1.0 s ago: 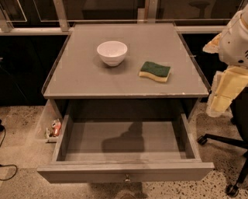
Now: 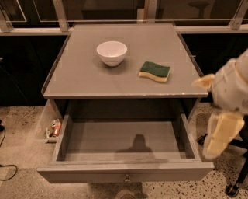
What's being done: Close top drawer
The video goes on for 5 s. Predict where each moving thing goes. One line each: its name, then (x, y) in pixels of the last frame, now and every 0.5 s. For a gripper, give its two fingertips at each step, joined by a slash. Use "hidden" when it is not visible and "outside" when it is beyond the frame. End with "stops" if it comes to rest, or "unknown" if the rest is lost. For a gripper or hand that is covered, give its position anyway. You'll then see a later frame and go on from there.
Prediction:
gray wooden drawer with metal knob: (126, 141) (126, 141) (126, 141) (126, 141) (126, 141) (126, 140) (126, 137) (126, 137) (126, 136) (125, 127) (125, 118)
robot gripper with yellow fingers: (193, 83)/(208, 157) (182, 127)/(191, 173) (176, 167)/(177, 175) (176, 169)/(177, 174) (172, 171)/(173, 176) (168, 173)/(169, 178) (167, 173)/(168, 178) (167, 173)/(168, 178) (167, 168)/(170, 193) (167, 154)/(172, 191) (167, 141)/(165, 166)

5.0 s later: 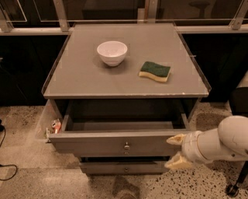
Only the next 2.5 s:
gray wooden drawer with metal knob: (125, 118) (125, 116) (125, 114) (125, 114) (125, 110) (125, 106)
robot gripper with yellow fingers: (167, 141)/(165, 166) (168, 138)/(166, 152) (168, 135)/(168, 138) (168, 135)/(168, 139) (170, 128)/(169, 150) (172, 121)/(170, 161)

